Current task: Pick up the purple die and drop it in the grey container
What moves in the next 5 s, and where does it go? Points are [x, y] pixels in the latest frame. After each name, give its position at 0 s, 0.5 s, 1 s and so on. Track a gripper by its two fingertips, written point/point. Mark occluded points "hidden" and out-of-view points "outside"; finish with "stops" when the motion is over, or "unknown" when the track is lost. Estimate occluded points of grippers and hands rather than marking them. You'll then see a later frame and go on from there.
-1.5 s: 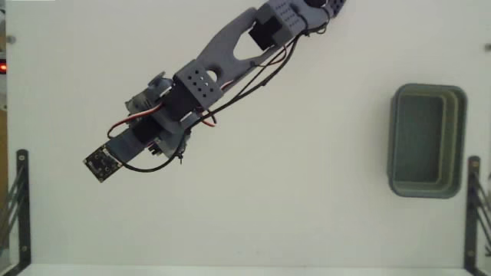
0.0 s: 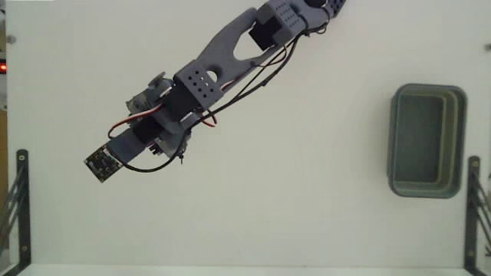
purple light-up die: [160, 132] [198, 159] [256, 186] [326, 180] [396, 173] [432, 155] [437, 152] [435, 143] [433, 131] [430, 120] [428, 117]
gripper: [145, 142]/[168, 126] [184, 172]/[202, 151] [254, 202]/[264, 175] [337, 205]/[336, 175] [407, 180]/[395, 153] [443, 155]/[425, 130] [446, 153]/[428, 128] [446, 153]/[428, 128] [448, 151]/[409, 100] [450, 151]/[405, 92] [450, 151]/[405, 92]

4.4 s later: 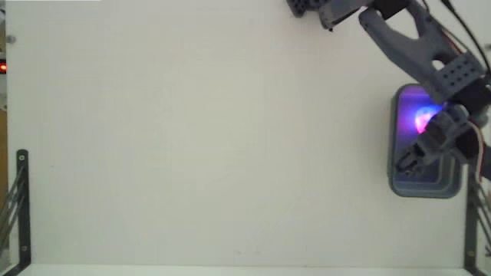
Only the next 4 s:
purple light-up die: [430, 120] [428, 117] [426, 114] stops
gripper: [450, 151]/[405, 92] [450, 151]/[405, 92] [449, 150]/[404, 91] [440, 150]/[397, 89] [409, 148]/[377, 83] [375, 138]/[355, 71] [348, 125]/[340, 59] [333, 116]/[332, 52] [332, 113]/[331, 50]

